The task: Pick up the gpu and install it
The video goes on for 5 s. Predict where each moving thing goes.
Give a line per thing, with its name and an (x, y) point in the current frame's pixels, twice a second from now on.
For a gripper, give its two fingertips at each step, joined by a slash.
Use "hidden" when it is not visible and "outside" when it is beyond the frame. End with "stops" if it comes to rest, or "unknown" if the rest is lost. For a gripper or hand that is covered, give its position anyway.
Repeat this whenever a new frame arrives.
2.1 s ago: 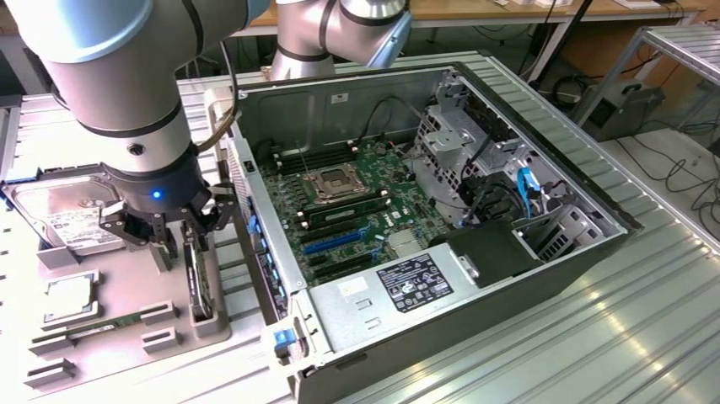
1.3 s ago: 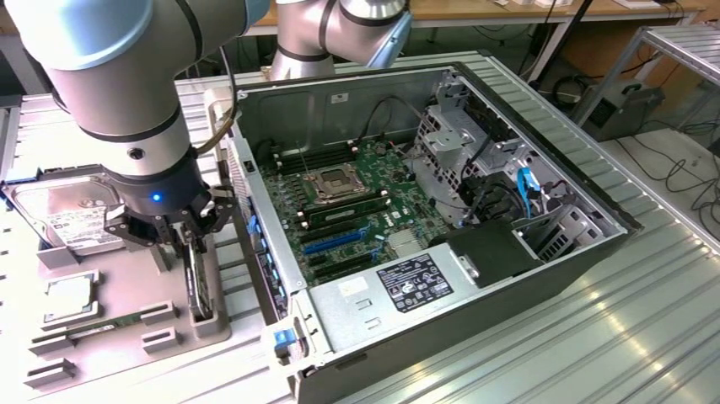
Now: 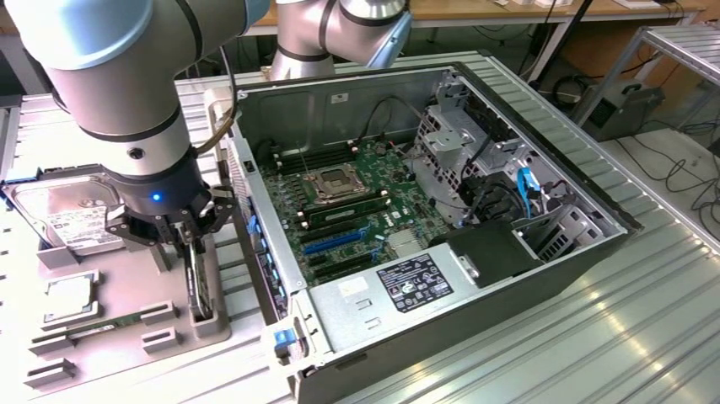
graphics card: (198, 281) (192, 269) (185, 254) (180, 241) (179, 239) (178, 236) (177, 234) (176, 231) (174, 229) (174, 226) (173, 223)
gripper: (197, 249)/(182, 252) (195, 244)/(180, 247) (188, 223)/(172, 226) (184, 210)/(167, 214) (184, 208)/(167, 211) (183, 206)/(166, 209) (182, 203)/(165, 206) (181, 200)/(164, 203) (180, 197)/(162, 200) (179, 195)/(162, 198) (178, 192)/(160, 195)

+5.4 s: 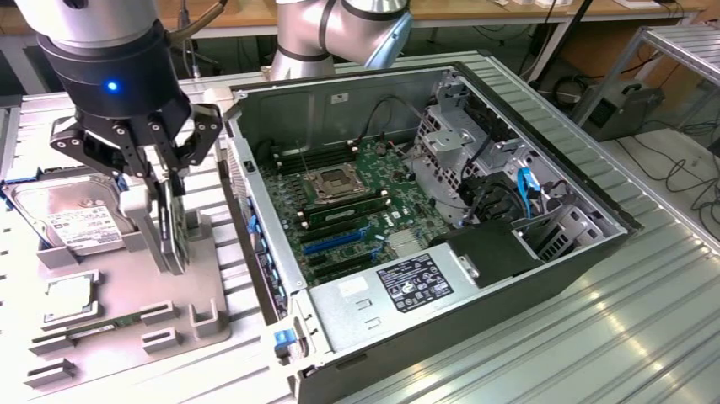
graphics card: (172, 221) (171, 218) (170, 216) (169, 213) (168, 209) (167, 207) (166, 204) (166, 200) (165, 197) (163, 194) (162, 190)
gripper: (178, 190)/(160, 193) (177, 187)/(159, 190) (176, 185)/(158, 188) (175, 182)/(157, 185) (174, 179)/(156, 182) (173, 176)/(155, 179) (172, 173)/(153, 176) (171, 170)/(152, 173) (170, 167)/(151, 170) (169, 162)/(149, 165) (168, 158)/(148, 161)

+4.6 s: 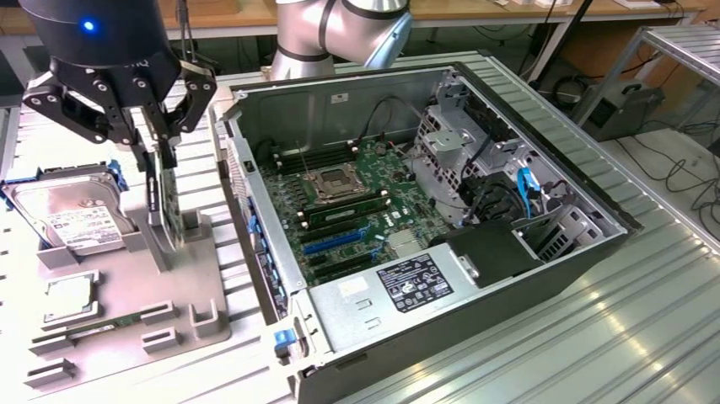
graphics card: (163, 193) (162, 189) (160, 185) (159, 182) (158, 178) (156, 174) (155, 170) (154, 167) (152, 164) (151, 161) (150, 157)
gripper: (169, 162)/(149, 165) (167, 157)/(148, 160) (166, 153)/(146, 156) (165, 149)/(144, 151) (163, 144)/(142, 147) (162, 140)/(141, 143) (160, 136)/(139, 139) (159, 132)/(138, 134) (158, 128)/(137, 131) (157, 125)/(135, 128) (156, 122)/(134, 124)

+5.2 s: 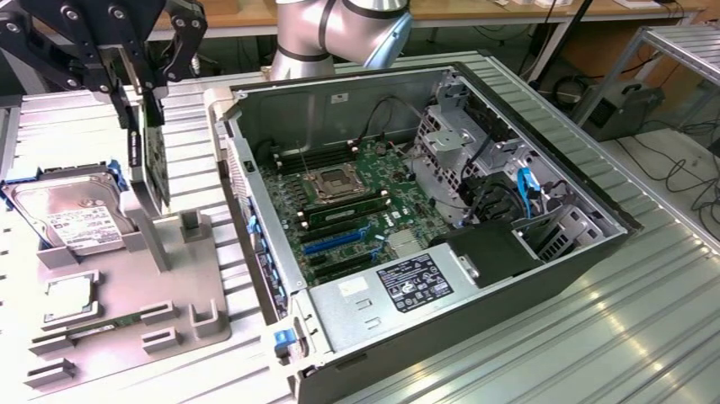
graphics card: (150, 156) (148, 151) (146, 146) (144, 141) (143, 136) (141, 131) (139, 125) (137, 120) (135, 114) (133, 109) (130, 103)
gripper: (155, 120)/(133, 122) (154, 116)/(132, 118) (153, 111)/(130, 113) (151, 107)/(128, 109) (150, 102)/(126, 104) (148, 96)/(124, 98) (146, 90)/(122, 92) (144, 85)/(120, 87) (143, 80)/(118, 82) (141, 75)/(116, 77) (139, 69)/(114, 71)

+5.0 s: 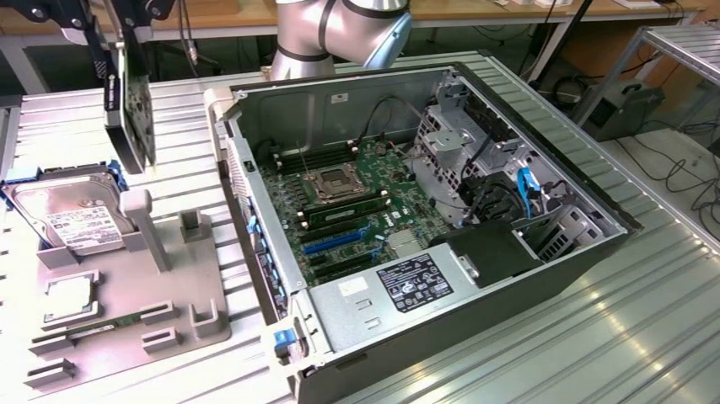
graphics card: (130, 103) (128, 97) (125, 90) (123, 84) (122, 80) (119, 70) (115, 61) (112, 51) (109, 43) (106, 36) (103, 28)
gripper: (139, 69)/(114, 71) (137, 63)/(112, 65) (135, 57)/(109, 59) (133, 50)/(107, 51) (131, 44)/(104, 45) (129, 37)/(102, 39) (126, 27)/(98, 28) (123, 19)/(95, 20) (121, 11)/(92, 12) (119, 4)/(89, 5) outside

